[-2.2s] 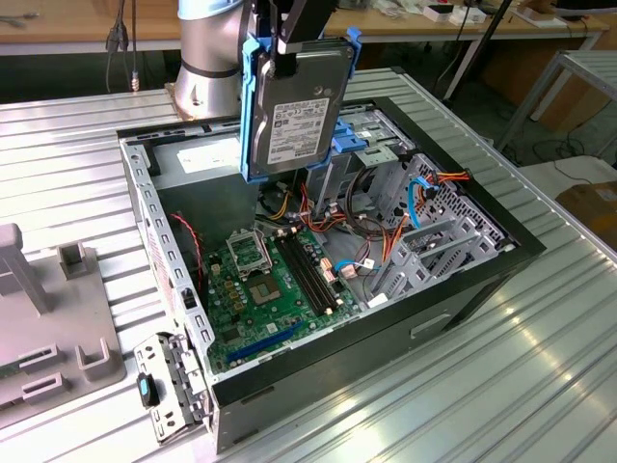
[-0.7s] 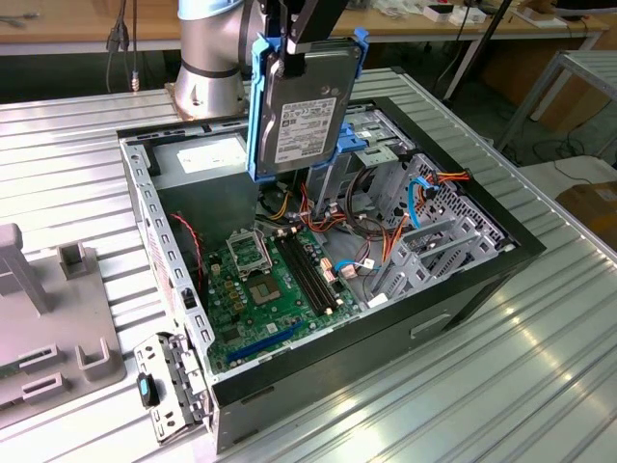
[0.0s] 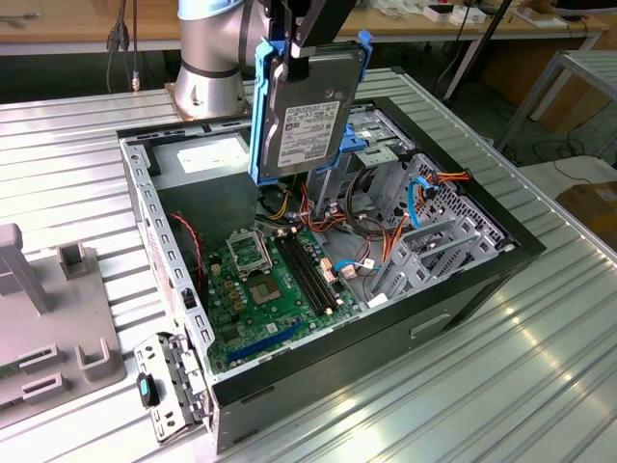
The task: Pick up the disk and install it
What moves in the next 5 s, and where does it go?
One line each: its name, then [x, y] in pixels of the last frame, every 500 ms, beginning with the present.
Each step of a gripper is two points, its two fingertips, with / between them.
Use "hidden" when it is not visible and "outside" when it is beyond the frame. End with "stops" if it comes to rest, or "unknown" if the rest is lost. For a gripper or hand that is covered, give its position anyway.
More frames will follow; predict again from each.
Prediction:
hard disk in blue caddy: [307, 110] [311, 111] [320, 111] [334, 110] [334, 110] [346, 109] [355, 111] [361, 116] [367, 116] [372, 116] [374, 116]
gripper: [285, 63]/[298, 79] [289, 64]/[302, 80] [303, 62]/[317, 78] [315, 61]/[329, 77] [316, 61]/[329, 77] [331, 60]/[344, 75] [338, 61]/[352, 75] [346, 68]/[361, 83] [354, 69]/[369, 84] [360, 68]/[375, 84] [363, 68]/[378, 83]

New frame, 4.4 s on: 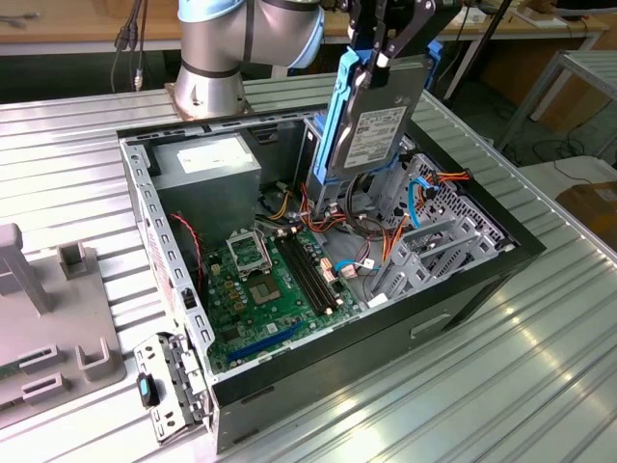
hard disk in blue caddy: [372, 116] [374, 116] [376, 116] [378, 116] [380, 116] [382, 117] [387, 116] [393, 115] [404, 114] [421, 113] [427, 119]
gripper: [359, 68]/[374, 84] [363, 68]/[377, 83] [365, 68]/[380, 83] [366, 68]/[381, 83] [368, 68]/[383, 83] [370, 69]/[385, 84] [373, 70]/[388, 84] [381, 69]/[396, 83] [397, 67]/[412, 81] [413, 67]/[429, 81] [420, 73]/[436, 88]

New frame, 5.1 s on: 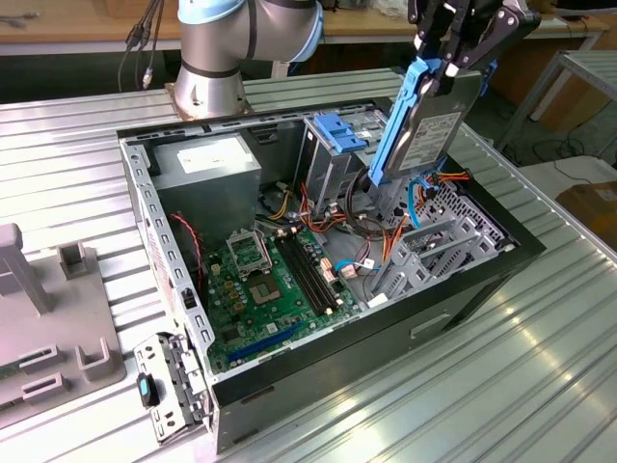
hard disk in blue caddy: [428, 121] [429, 124] [427, 127] [419, 129] [411, 131] [404, 134] [399, 136] [395, 137] [390, 139] [397, 148] [409, 164]
gripper: [421, 75]/[437, 89] [424, 80]/[441, 95] [423, 80]/[440, 95] [418, 82]/[434, 97] [409, 83]/[425, 99] [394, 87]/[410, 104] [390, 89]/[407, 106] [383, 91]/[399, 107] [382, 91]/[398, 108] [381, 95]/[398, 113] [404, 117]/[422, 136]

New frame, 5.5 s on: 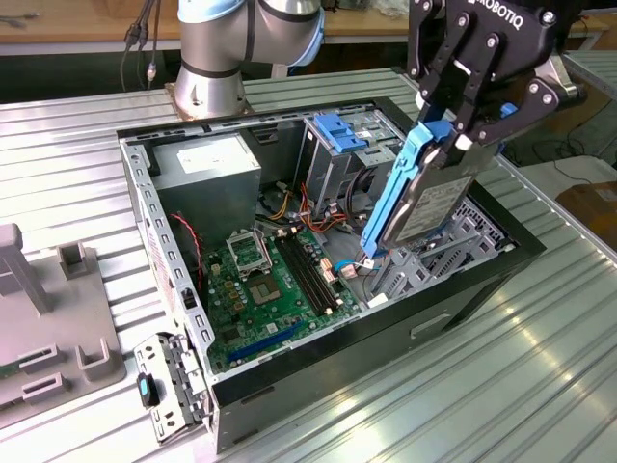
hard disk in blue caddy: [428, 187] [435, 186] [441, 184] [448, 182] [455, 180] [460, 179] [462, 179] [460, 177] stops
gripper: [425, 138]/[445, 158] [430, 138]/[450, 159] [442, 135]/[462, 155] [456, 132]/[476, 151] [458, 131]/[478, 151] [461, 131]/[482, 150] [464, 131]/[484, 150] [464, 130]/[484, 149] [459, 127]/[479, 146] stops

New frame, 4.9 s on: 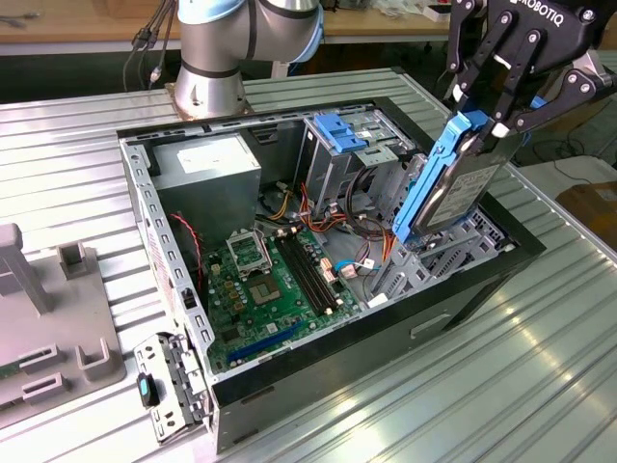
hard disk in blue caddy: [458, 175] [461, 175] [465, 176] [469, 178] [473, 177] stops
gripper: [459, 127]/[479, 145] [461, 126]/[481, 145] [466, 128]/[486, 147] [471, 131]/[491, 149] [475, 130]/[494, 149] [477, 131]/[497, 149] stops

